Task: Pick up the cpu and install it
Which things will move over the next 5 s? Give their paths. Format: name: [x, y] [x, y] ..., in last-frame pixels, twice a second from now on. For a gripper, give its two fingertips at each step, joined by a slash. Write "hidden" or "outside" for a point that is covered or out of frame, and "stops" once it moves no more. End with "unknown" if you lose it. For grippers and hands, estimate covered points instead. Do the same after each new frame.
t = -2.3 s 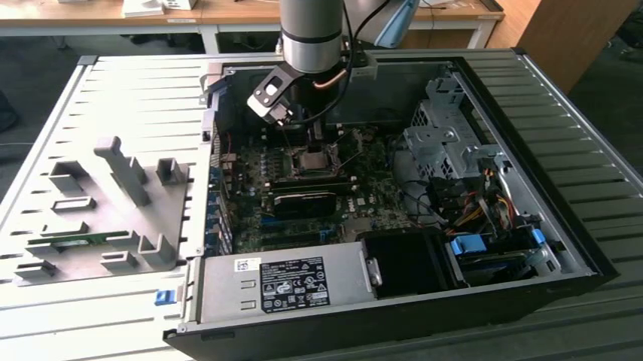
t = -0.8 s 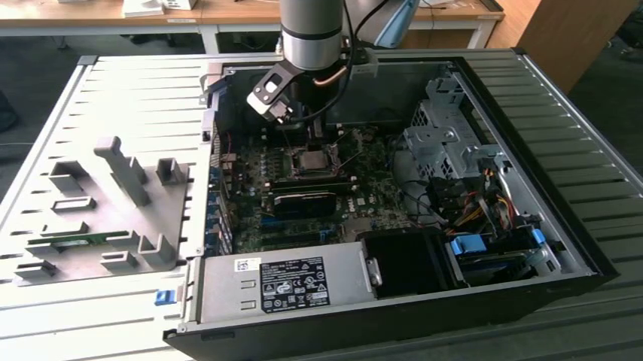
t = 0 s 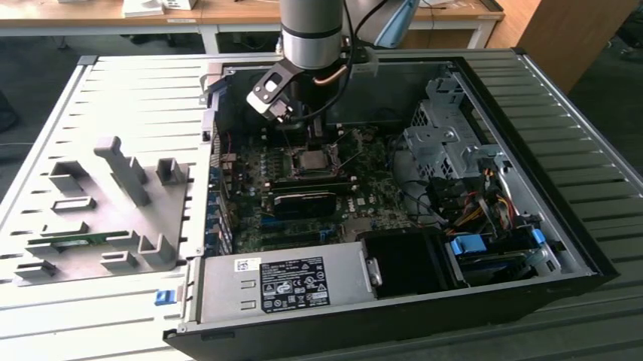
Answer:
gripper: [317, 155]/[317, 154] [317, 150]/[317, 150] [317, 143]/[317, 143] [317, 139]/[317, 139] [318, 144]/[318, 144] [326, 144]/[326, 144] [334, 143]/[334, 142] [335, 140]/[335, 140] [344, 140]/[344, 140] [348, 141]/[348, 140] [352, 141]/[352, 140]

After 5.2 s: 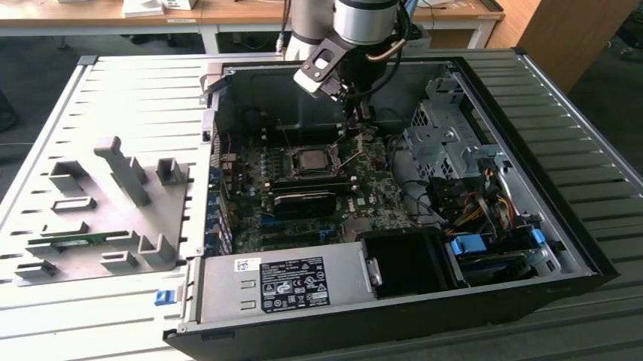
gripper: [354, 140]/[354, 139] [358, 138]/[358, 137] [363, 138]/[363, 138] [369, 138]/[369, 138] [371, 138]/[371, 138] [375, 139]/[375, 139] [376, 141]/[375, 140] [375, 144]/[375, 144] [372, 145]/[372, 145] [367, 145]/[367, 145] [361, 145]/[361, 145]

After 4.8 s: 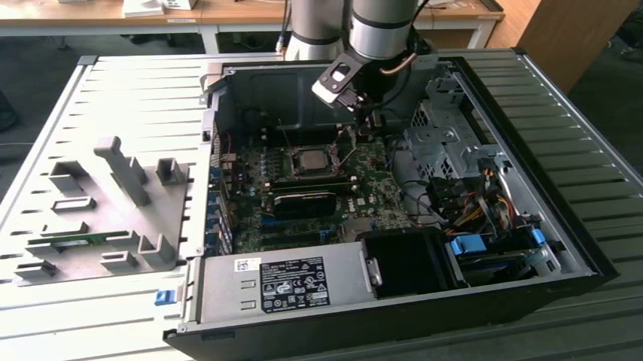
gripper: [364, 145]/[364, 145] [358, 146]/[358, 145] [357, 146]/[357, 145] [356, 146]/[356, 146] [355, 146]/[354, 146] stops

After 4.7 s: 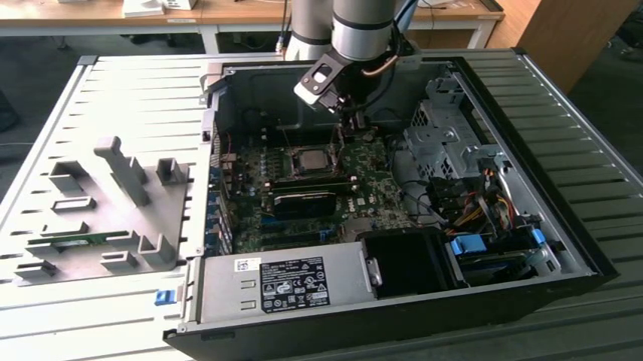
metal CPU socket retention frame: [336, 144] [335, 144] [334, 144] [333, 144] [332, 145] [327, 145] [324, 146] [321, 148] [318, 149] stops
gripper: [350, 147]/[350, 146] [350, 147]/[350, 147] [349, 147]/[349, 147] [348, 148]/[348, 148] [347, 148]/[347, 148] [346, 149]/[346, 148] [346, 149]/[346, 148] [345, 149]/[345, 149] [342, 150]/[342, 149] [338, 151]/[338, 150] [336, 151]/[336, 151]

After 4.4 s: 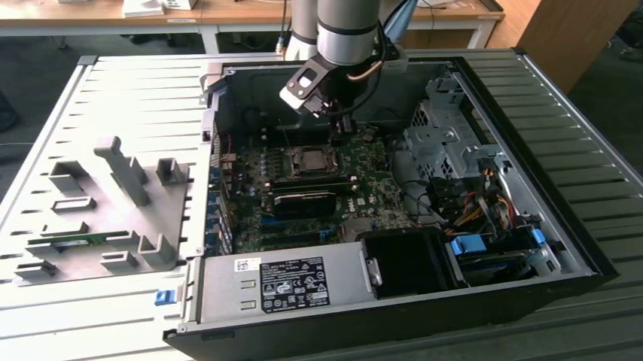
gripper: [339, 150]/[339, 150] [336, 151]/[336, 151] [335, 152]/[334, 152] [332, 153]/[332, 153] [329, 154]/[329, 154] [320, 156]/[320, 155] [318, 157]/[318, 156] [311, 159]/[311, 159] [306, 162]/[306, 162] stops

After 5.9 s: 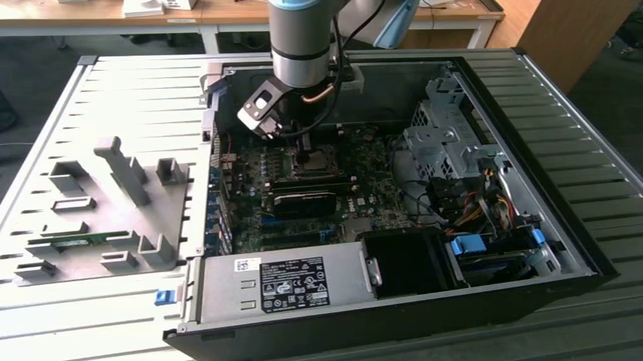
gripper: [305, 166]/[305, 166] [307, 167]/[307, 167] [310, 167]/[310, 167] [312, 166]/[312, 166] [312, 162]/[312, 161] [313, 158]/[312, 157] [317, 157]/[317, 157] stops

